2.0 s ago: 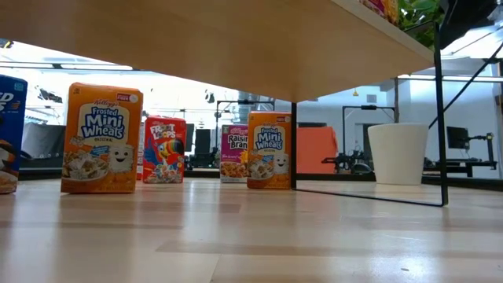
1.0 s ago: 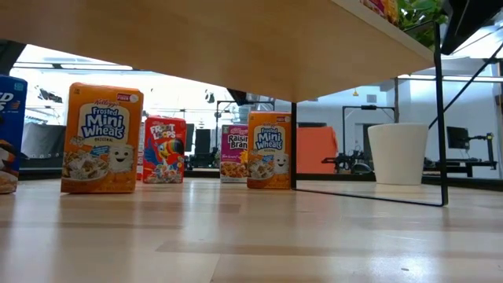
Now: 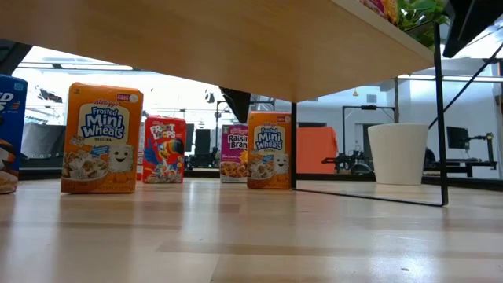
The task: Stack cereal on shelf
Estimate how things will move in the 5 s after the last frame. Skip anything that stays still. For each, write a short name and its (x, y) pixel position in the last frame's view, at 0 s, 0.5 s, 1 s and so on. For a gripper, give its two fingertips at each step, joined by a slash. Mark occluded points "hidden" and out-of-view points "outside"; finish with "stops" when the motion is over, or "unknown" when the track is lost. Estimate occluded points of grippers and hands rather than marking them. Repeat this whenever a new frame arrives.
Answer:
purple Raisin Bran cereal box: (237, 154) (237, 154) (237, 154) (237, 153) (231, 137) hidden hidden hidden hidden hidden hidden
left gripper: (242, 123)/(245, 120) (240, 126)/(243, 123) (237, 133)/(240, 130) (237, 133)/(239, 132) (230, 116)/(233, 114) outside outside outside outside outside outside

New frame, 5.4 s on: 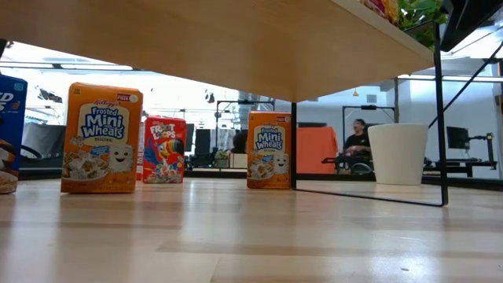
left gripper: outside outside outside outside outside outside outside outside (105, 88)/(110, 90) (103, 97)/(112, 97) (101, 108)/(110, 108)
right gripper: (441, 50)/(446, 51) (441, 50)/(446, 51) (441, 50)/(446, 51) (441, 50)/(446, 51) (441, 50)/(446, 51) (441, 50)/(446, 51) (440, 50)/(446, 51) (438, 50)/(443, 51) (431, 50)/(436, 52) stops

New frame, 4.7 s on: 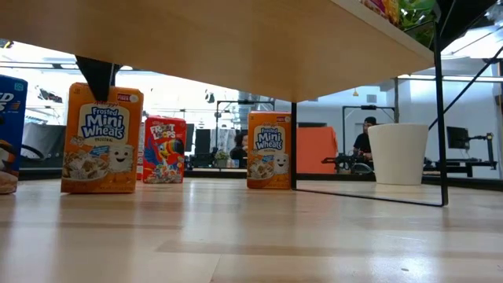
orange Mini Wheats cereal box: (101, 138) (101, 132) (115, 88) (135, 38) hidden hidden hidden hidden hidden hidden hidden

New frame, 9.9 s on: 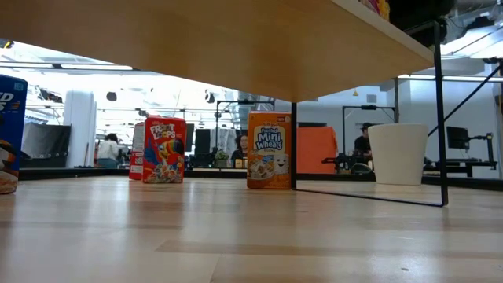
orange Mini Wheats cereal box: (270, 150) (270, 150) (270, 150) (270, 151) (246, 106) hidden hidden hidden hidden hidden hidden

